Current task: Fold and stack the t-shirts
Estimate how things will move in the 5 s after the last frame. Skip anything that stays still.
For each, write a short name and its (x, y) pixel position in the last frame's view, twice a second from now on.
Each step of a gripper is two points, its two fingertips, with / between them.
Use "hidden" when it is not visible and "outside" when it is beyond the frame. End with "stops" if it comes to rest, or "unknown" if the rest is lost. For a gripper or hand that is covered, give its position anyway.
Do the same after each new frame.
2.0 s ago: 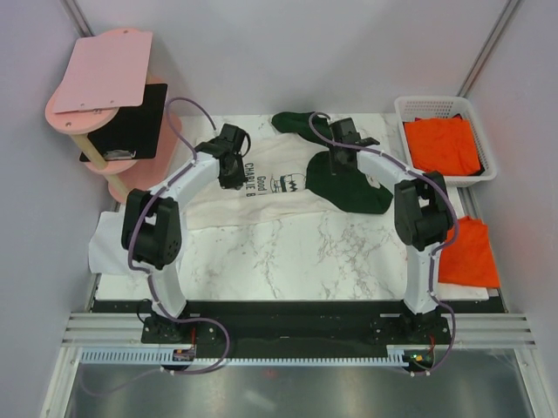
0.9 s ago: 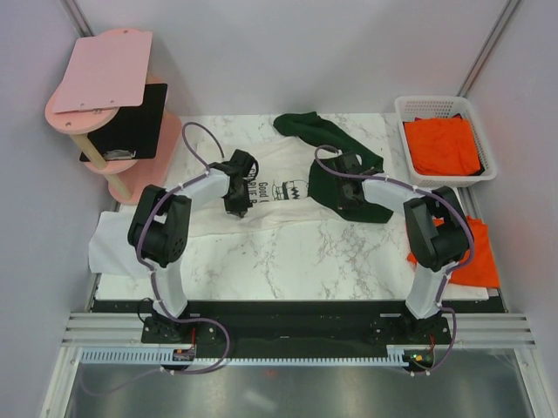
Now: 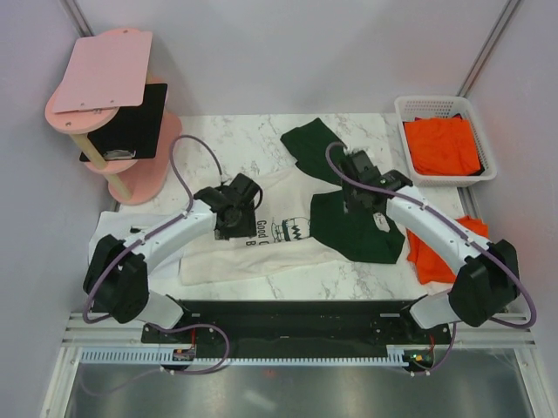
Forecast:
robot's left gripper: (228, 237)/(250, 234) (198, 193)/(223, 186) (200, 198)/(224, 193) (198, 198)/(222, 194) (192, 201)/(216, 196) (188, 186)/(206, 182) (190, 187)/(208, 183) (196, 181)/(213, 177) (202, 167)/(219, 164) (204, 167)/(221, 164) (200, 171)/(217, 169)
robot's right gripper: (350, 207)/(365, 206) (325, 128)/(345, 128) (332, 132)/(349, 133) (324, 132)/(338, 134) (325, 133)/(325, 133) (324, 137)/(324, 137) (334, 139)/(334, 139) (354, 136)/(354, 136) (363, 136)/(363, 136) stops

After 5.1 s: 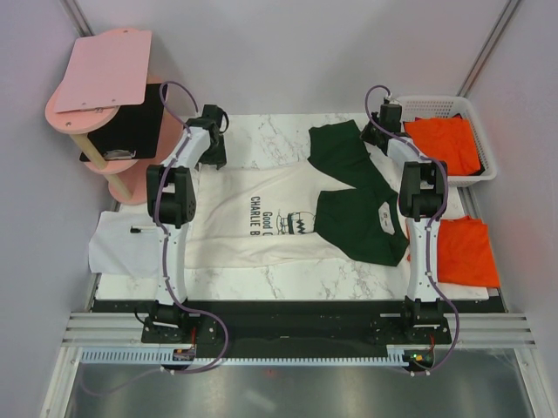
white and green printed t-shirt: (296, 209) (296, 208) (296, 207) (297, 214) (298, 221) (298, 229) stops
robot's left gripper: (199, 170)/(217, 169) (206, 169)/(206, 169) (206, 165)/(206, 165) (202, 174)/(202, 174) (192, 201)/(192, 201) (191, 219)/(191, 219) (177, 230)/(201, 229) (184, 215)/(214, 215) (197, 215)/(227, 217) (202, 216)/(230, 219) (205, 220)/(232, 224)
robot's right gripper: (362, 135)/(362, 135) (359, 136)/(359, 136) (359, 122)/(359, 122) (362, 129)/(362, 129) (367, 147)/(367, 147) (375, 170)/(375, 170) (376, 225)/(376, 225) (370, 215)/(394, 223) (356, 209)/(372, 215) (365, 194)/(377, 197) (377, 198)/(386, 201)

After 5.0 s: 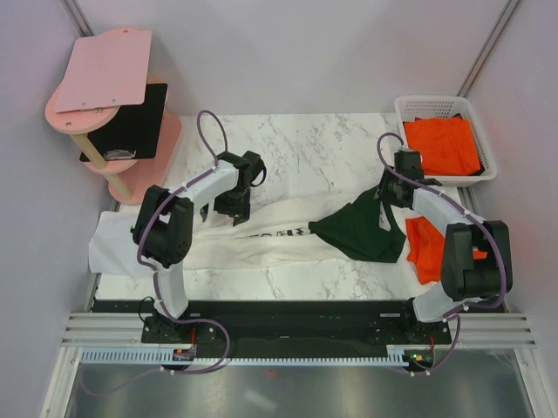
robot's left gripper: (205, 220)/(232, 224) (204, 220)/(231, 224) (206, 223)/(233, 228) (208, 223)/(235, 228) (209, 224)/(236, 229) (208, 224)/(235, 229) (208, 223)/(235, 229) (208, 223)/(235, 229) (207, 223)/(234, 229) (227, 205)/(227, 205) (233, 211)/(233, 211)
robot's right gripper: (377, 197)/(387, 200) (376, 198)/(376, 198) (373, 174)/(374, 175) (355, 160)/(372, 164) (333, 182)/(346, 184) (343, 187)/(343, 187) (355, 190)/(355, 190) (356, 236)/(369, 238) (362, 224)/(362, 224) (360, 240)/(360, 240) (369, 250)/(369, 250)

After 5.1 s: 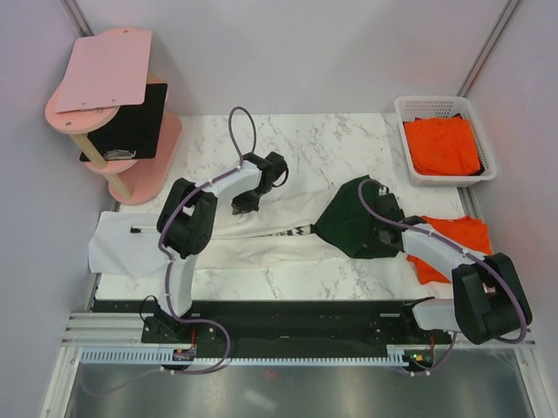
white and green printed t-shirt: (295, 227) (288, 220) (274, 212) (280, 212) (280, 211) (280, 210) (280, 210) (281, 209) (292, 202) stops
robot's left gripper: (234, 212)/(234, 212) (226, 219)/(226, 219) (227, 238)/(227, 238) (263, 253)/(263, 253) (266, 236)/(266, 236) (253, 238)/(253, 238) (254, 240)/(254, 240) (252, 241)/(252, 241) (248, 239)/(248, 239) (251, 238)/(251, 238) (264, 257)/(282, 258)
robot's right gripper: (367, 246)/(367, 246) (358, 222)/(358, 222) (336, 176)/(336, 176) (316, 150)/(316, 150) (330, 154)/(330, 154) (300, 207)/(300, 207) (293, 265)/(293, 265) (288, 273)/(288, 273) (321, 258)/(321, 258) (323, 272)/(323, 272) (318, 249)/(326, 247)

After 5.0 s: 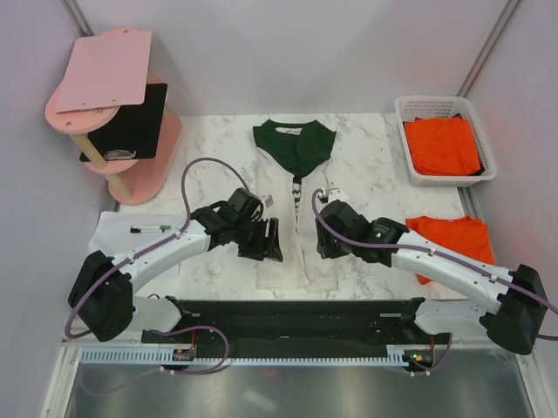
robot's left gripper: (264, 258)/(282, 258) (297, 278)/(304, 279) (284, 273)/(303, 277) (243, 260)/(268, 258) (238, 257)/(264, 255) (236, 257)/(261, 256) (236, 259)/(261, 258) (251, 252)/(275, 252) (264, 265)/(285, 265) (301, 283)/(319, 287) (311, 288)/(325, 291)
robot's right gripper: (318, 249)/(326, 247) (322, 253)/(331, 252) (314, 263)/(321, 262) (300, 279)/(306, 278) (305, 285)/(308, 284) (299, 286)/(299, 286) (296, 304)/(301, 303) (295, 266)/(313, 260) (328, 260)/(348, 260) stops

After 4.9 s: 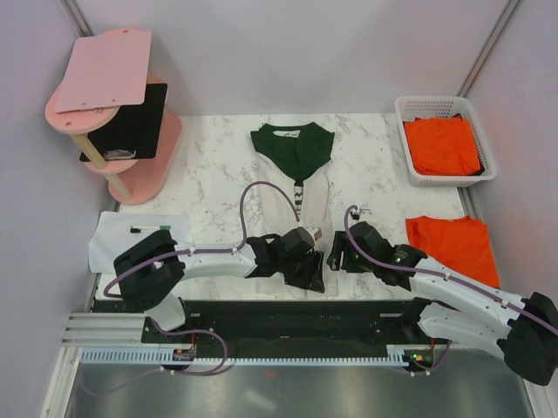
white and green printed t-shirt: (295, 207) (295, 207) (297, 208) (297, 208) (297, 208) (297, 209) (297, 210) (296, 198) (294, 182) (295, 176) (295, 174)
robot's left gripper: (310, 287)/(324, 290) (308, 290)/(321, 293) (316, 294)/(316, 294) (308, 287)/(308, 287) (256, 273)/(281, 273) (252, 283)/(273, 280) (270, 290)/(270, 290) (274, 263)/(274, 263) (269, 213)/(269, 213) (272, 178)/(272, 178) (254, 178)/(279, 171)
robot's right gripper: (328, 261)/(347, 262) (330, 262)/(348, 263) (330, 264)/(348, 265) (331, 265)/(349, 266) (333, 272)/(353, 276) (324, 278)/(336, 282) (335, 296)/(335, 296) (327, 258)/(327, 258) (319, 206)/(319, 206) (316, 173)/(316, 173) (311, 160)/(335, 161)

